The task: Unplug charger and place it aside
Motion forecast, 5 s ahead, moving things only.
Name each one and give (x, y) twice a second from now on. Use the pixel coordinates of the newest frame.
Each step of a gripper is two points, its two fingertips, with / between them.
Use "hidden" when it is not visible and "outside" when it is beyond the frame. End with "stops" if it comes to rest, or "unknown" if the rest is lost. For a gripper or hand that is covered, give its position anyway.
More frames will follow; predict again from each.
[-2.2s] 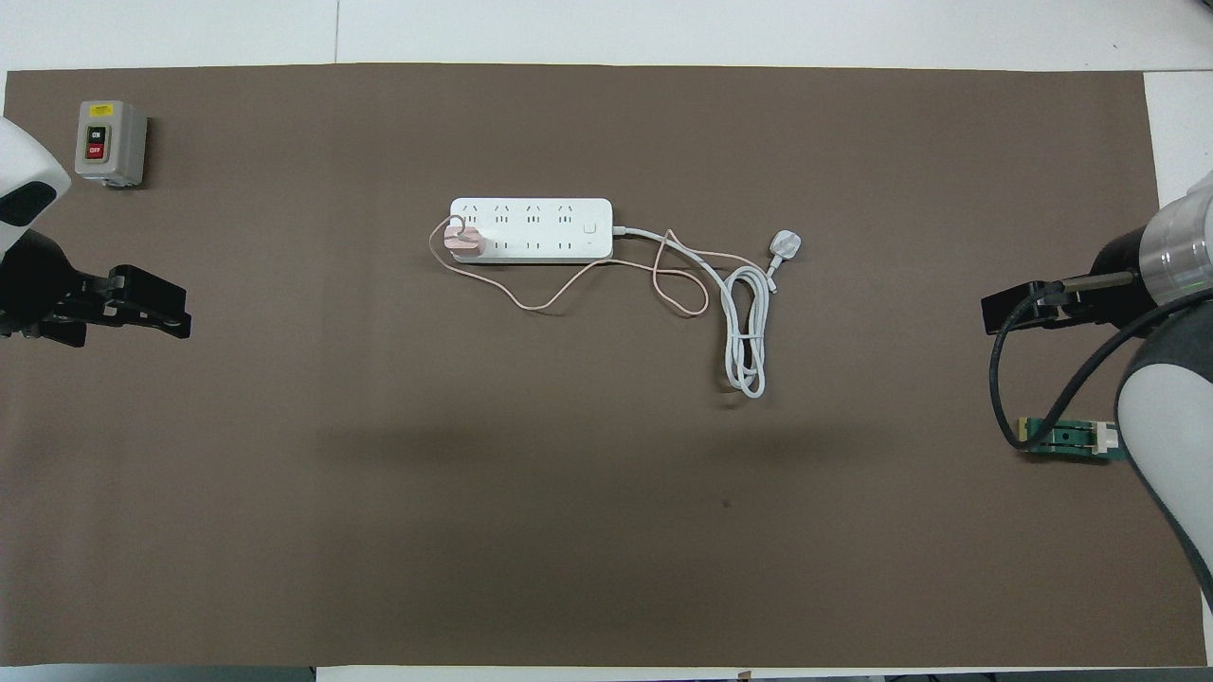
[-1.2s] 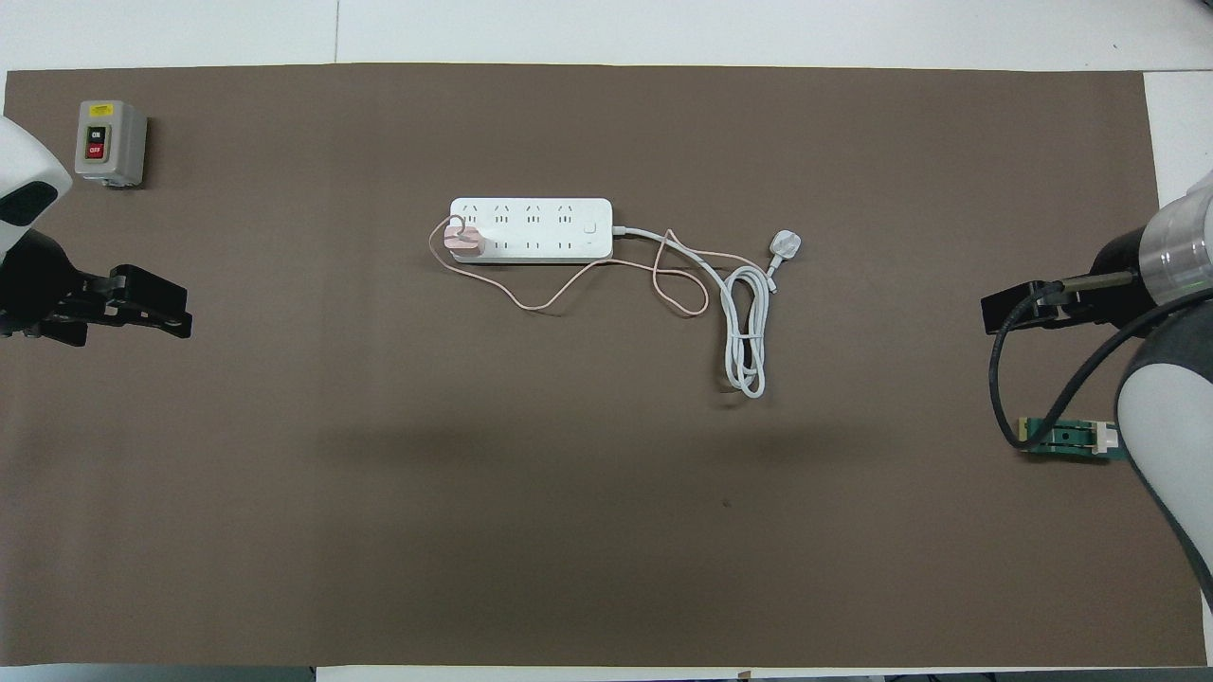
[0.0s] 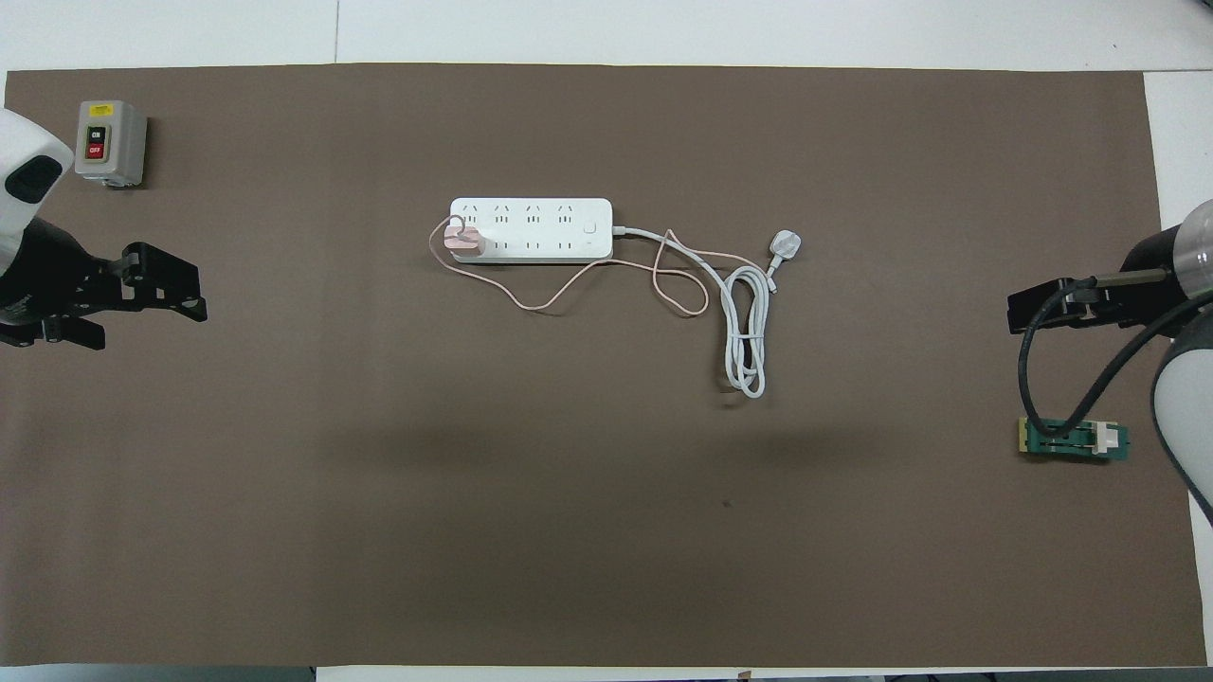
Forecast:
robot's left gripper: (196, 309)/(100, 336) (305, 241)/(230, 295) (348, 171)/(307, 244) (379, 165)/(364, 235) (442, 177)/(439, 243) (455, 178)/(457, 243) (453, 194)/(454, 257) (453, 196)/(455, 260) (458, 209)/(459, 268) (463, 222)/(464, 261) (463, 229)/(464, 251)
robot's right gripper: (1117, 315)/(1016, 321) (1132, 308)/(1029, 296) (1069, 331)/(984, 271) (997, 344)/(966, 252) (846, 322)/(837, 231) (736, 295)/(735, 207) (669, 275)/(670, 196) (624, 266)/(625, 193) (624, 264)/(626, 190) (607, 250)/(607, 178) (605, 253)/(603, 184)

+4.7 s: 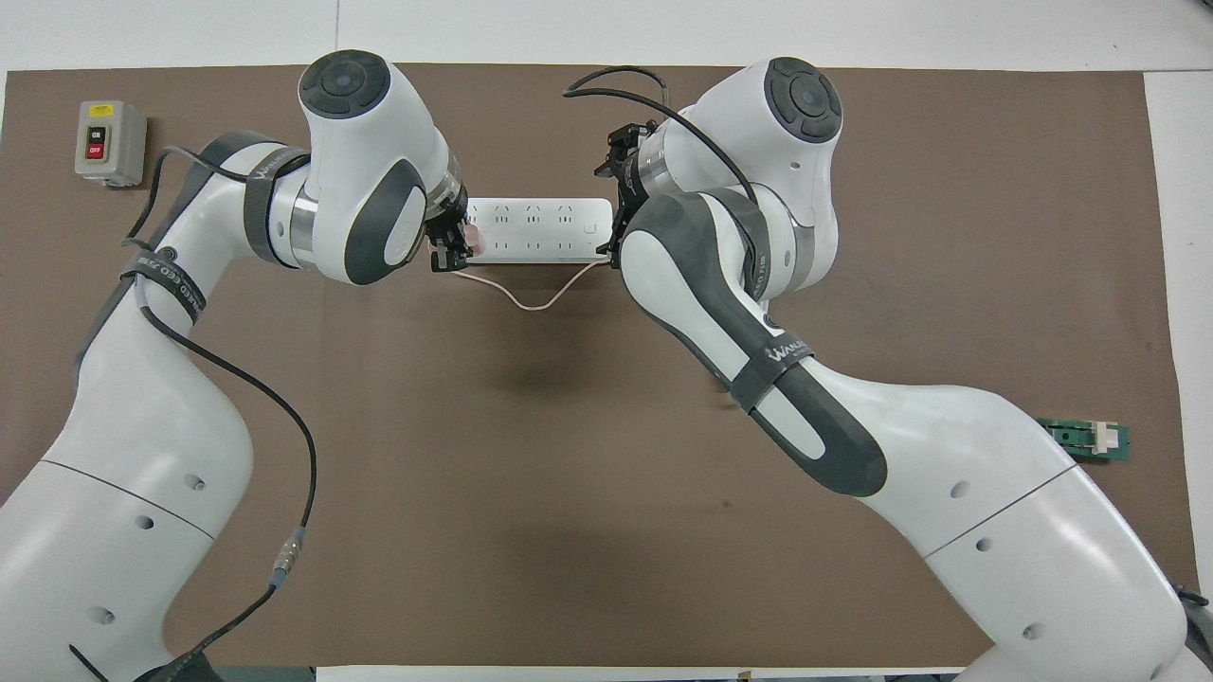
robot's right gripper: (603, 247)/(602, 177) (614, 257)/(609, 189) (646, 260)/(635, 193) (633, 270)/(620, 204) (623, 256)/(614, 190) (609, 254)/(603, 190) (590, 256)/(586, 192) (589, 257)/(586, 193) (582, 260)/(581, 197) (577, 262)/(576, 199) (572, 264)/(568, 202)

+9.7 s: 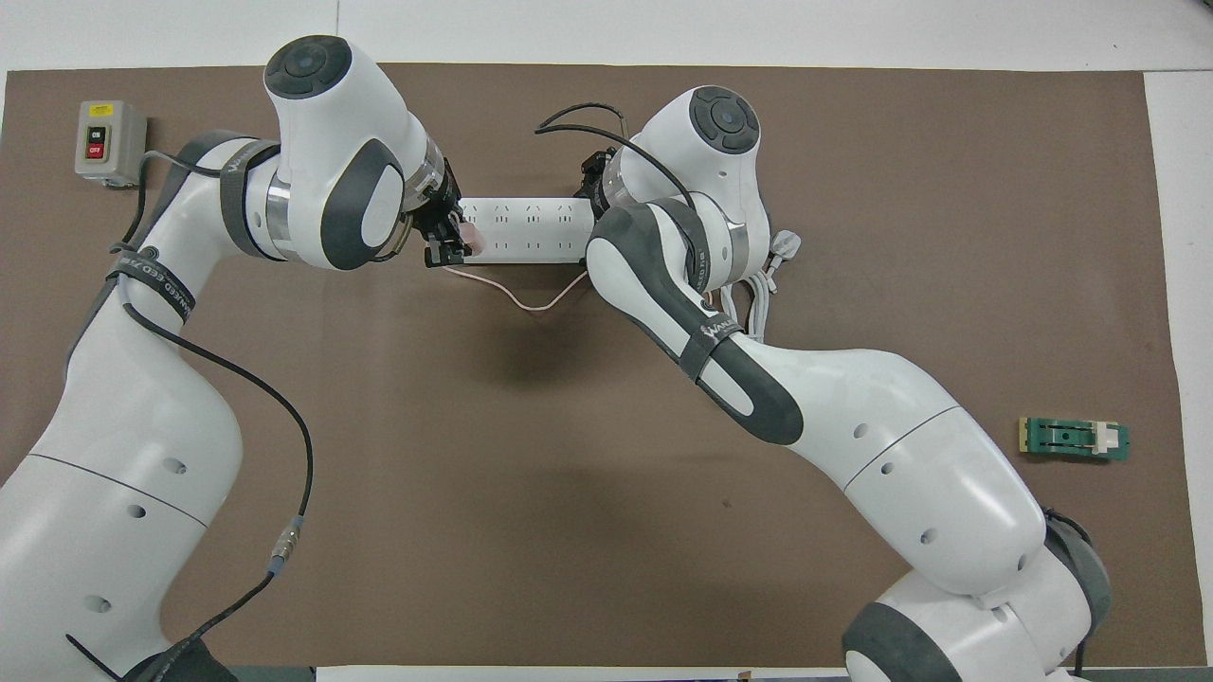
pink charger with cable: (464, 239) (463, 237) (462, 236) (458, 233) (419, 210) (335, 203) (158, 257) (10, 314) (106, 299) (262, 273) (262, 273)
robot's left gripper: (462, 229)/(463, 249) (460, 228)/(461, 249) (460, 228)/(461, 249) (460, 227)/(461, 248) (418, 203)/(419, 225) (345, 198)/(345, 223) (155, 243)/(143, 268) (5, 298)/outside (143, 277)/(121, 299) (149, 236)/(74, 284) (129, 262)/(27, 294)
robot's right gripper: (585, 260)/(579, 202) (585, 260)/(579, 201) (585, 260)/(579, 201) (585, 260)/(579, 201) (585, 259)/(580, 201) (585, 259)/(580, 201) (585, 259)/(579, 200) (631, 230)/(624, 163) (754, 234)/(728, 162) (977, 247)/(905, 188) (1118, 268)/(1008, 259)

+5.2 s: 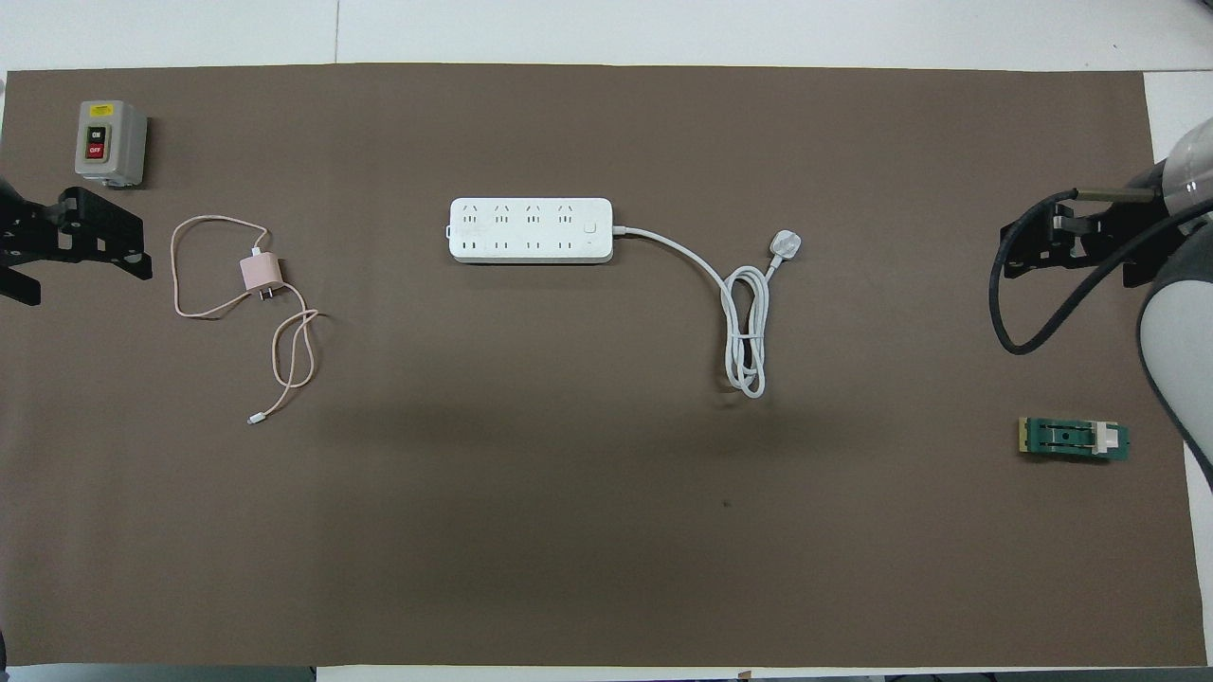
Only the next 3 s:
robot's left gripper: (138, 276)/(32, 293) (198, 273)/(102, 280) (198, 270)/(102, 276) (168, 280)/(68, 290) stops
robot's right gripper: (1129, 284)/(1016, 277) (1111, 278)/(1005, 297) (1111, 283)/(1010, 293) (1126, 279)/(1025, 288) (1147, 278)/(1044, 286) (1153, 286)/(1050, 295) (1154, 286)/(1050, 296)

